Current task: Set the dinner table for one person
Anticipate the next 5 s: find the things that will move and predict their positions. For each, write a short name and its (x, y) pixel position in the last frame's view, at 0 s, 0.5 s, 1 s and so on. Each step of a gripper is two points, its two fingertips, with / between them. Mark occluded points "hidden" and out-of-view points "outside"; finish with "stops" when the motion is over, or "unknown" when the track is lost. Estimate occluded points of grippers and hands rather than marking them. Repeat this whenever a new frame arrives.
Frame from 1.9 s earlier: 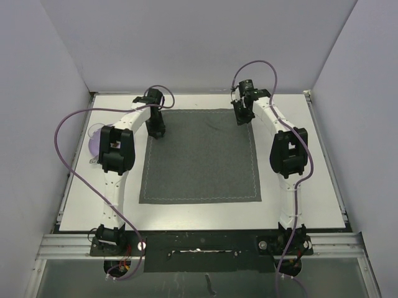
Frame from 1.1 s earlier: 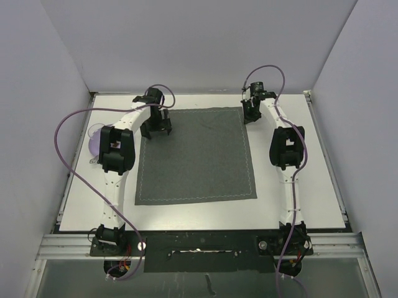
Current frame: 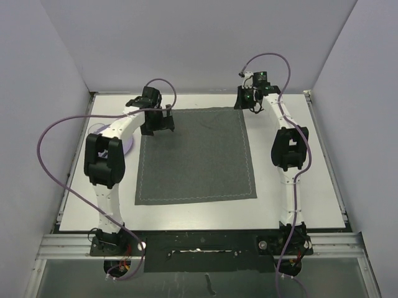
grey cloth placemat: (195, 156) (195, 156) (196, 156) (203, 151) stops
robot's left gripper: (153, 134)/(172, 130) (147, 127)/(167, 122) (143, 126)/(164, 121) (142, 127)/(163, 122) (141, 131)/(162, 126) (137, 135)/(158, 129) (140, 155)/(144, 153) (129, 166)/(149, 159) (124, 164)/(146, 157) (121, 160)/(144, 153) (120, 162)/(143, 154)
robot's right gripper: (235, 108)/(236, 108) (230, 120)/(231, 120) (232, 119)/(233, 119) (243, 117)/(244, 117) (239, 120)/(243, 119) (234, 109)/(236, 109) (232, 189)/(233, 188) (235, 191)/(237, 191) (238, 191)/(240, 191) (247, 197)/(248, 197) (246, 190)/(248, 189)

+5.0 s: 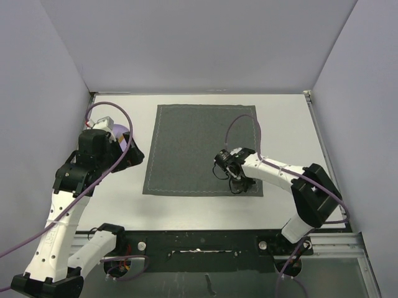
robot's left gripper: (120, 162)/(143, 155) (117, 161)/(140, 154) (115, 160)/(139, 154) (114, 160)/(138, 153) (114, 160)/(138, 153) (96, 171)/(120, 157) (96, 146)/(118, 132) (80, 142)/(99, 125) (85, 149)/(99, 130) (90, 162)/(100, 143) (105, 173)/(111, 153)
robot's right gripper: (246, 190)/(248, 189) (247, 192)/(248, 192) (252, 194)/(253, 193) (252, 194)/(253, 193) (247, 183)/(248, 182) (194, 158)/(204, 153) (166, 153)/(173, 148) (161, 147)/(167, 142) (152, 140)/(158, 135) (154, 153)/(159, 150) (156, 157)/(161, 153)

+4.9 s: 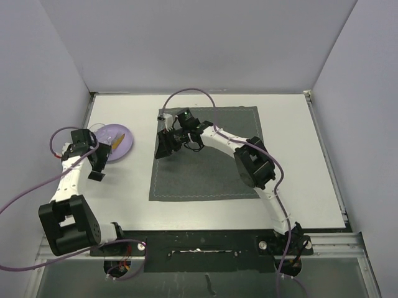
purple plate: (112, 142) (112, 142) (113, 141) (114, 140) (128, 137) (132, 139) (134, 144) (136, 148) (137, 149) (137, 150) (139, 151)
clear plastic cup: (100, 135) hidden hidden hidden (124, 123) (137, 127) (139, 132) (141, 137) (143, 138) (144, 140) (146, 142)
silver fork: (104, 148) (104, 148) (105, 148) (105, 146) (120, 138) (128, 140) (130, 144) (131, 148) (132, 149) (133, 150) (135, 152)
gold knife with dark handle: (111, 148) (111, 148) (111, 148) (112, 147) (125, 141) (128, 143) (129, 147) (130, 151) (130, 152) (131, 153) (133, 155)
robot's left gripper: (103, 174)/(110, 154) (115, 171)/(120, 153) (114, 168)/(119, 151) (117, 168)/(121, 153) (121, 154)/(122, 154) (124, 156)/(124, 156) (122, 160)/(123, 160) (127, 164)/(127, 163) (124, 165)/(124, 164) (124, 166)/(124, 165) (126, 168)/(126, 167)
robot's right gripper: (156, 157)/(162, 153) (160, 157)/(166, 152) (162, 158)/(168, 153) (164, 154)/(170, 149) (168, 153)/(173, 149) (171, 154)/(176, 150) (173, 160)/(179, 156) (176, 165)/(182, 161) (164, 150)/(170, 146) (161, 153)/(166, 150) (157, 150)/(163, 147)

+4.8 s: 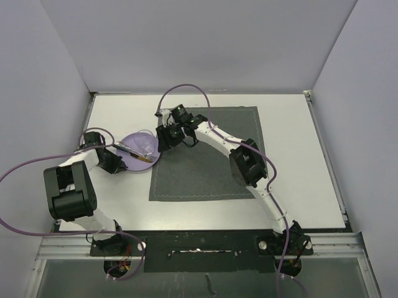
purple plate: (139, 151) (139, 151) (139, 151) (140, 150) (144, 149) (148, 149) (151, 150) (157, 152) (162, 152) (164, 152) (165, 151)
clear plastic cup: (146, 142) (146, 142) (146, 143) (147, 144) (152, 144) (156, 146) (158, 149) (162, 152) (164, 155) stops
silver fork: (135, 152) (135, 152) (136, 153) (137, 153) (141, 155) (144, 156) (147, 158) (153, 161) (155, 162) (157, 161) (159, 160)
gold knife with dark handle: (133, 155) (133, 155) (134, 156) (135, 158) (140, 158) (143, 159) (146, 160) (152, 162) (154, 162) (156, 162) (157, 161)
robot's left gripper: (126, 168)/(126, 167) (126, 168)/(126, 167) (126, 168)/(126, 167) (128, 168)/(128, 167) (129, 165)/(129, 164) (134, 165)/(134, 164) (137, 166)/(138, 166) (144, 167)/(144, 166) (147, 166)/(147, 166) (148, 165)/(149, 165) (149, 164)/(150, 164)
robot's right gripper: (159, 151)/(164, 148) (155, 150)/(160, 147) (157, 153)/(160, 151) (158, 150)/(160, 149) (161, 152)/(163, 151) (167, 153)/(170, 152) (171, 154)/(173, 153) (177, 155)/(180, 154) (180, 158)/(185, 155) stops

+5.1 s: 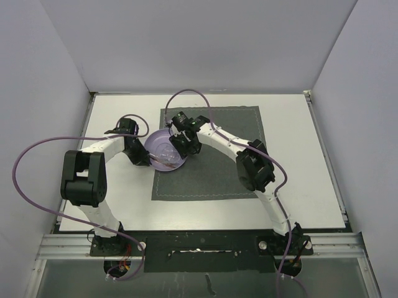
clear plastic cup: (167, 154) (171, 161) (173, 163) (174, 163) (174, 163) (174, 163) hidden hidden hidden hidden hidden
robot's right gripper: (182, 158)/(188, 154) (176, 152)/(183, 147) (174, 143)/(180, 138) (174, 148)/(180, 143) (179, 170)/(185, 162) (181, 170)/(187, 163) (175, 173)/(180, 166) (180, 168)/(185, 163) (183, 163)/(187, 158) (178, 169)/(183, 162) (176, 164)/(181, 157)

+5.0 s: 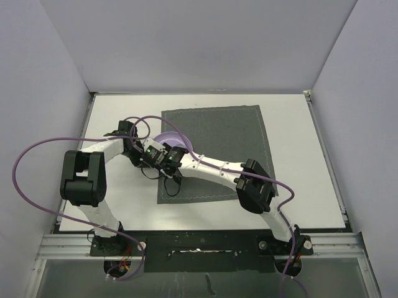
clear plastic cup: hidden hidden hidden hidden hidden hidden hidden hidden hidden (252, 109) (246, 116)
robot's right gripper: (176, 164)/(181, 157) (174, 164)/(179, 157) (170, 164)/(175, 157) (166, 165)/(171, 158) (167, 162)/(172, 156) (174, 156)/(177, 152) (180, 150)/(181, 149) (183, 142)/(184, 141) (203, 109)/(204, 108) (257, 105)/(258, 104) (257, 115)/(258, 115)

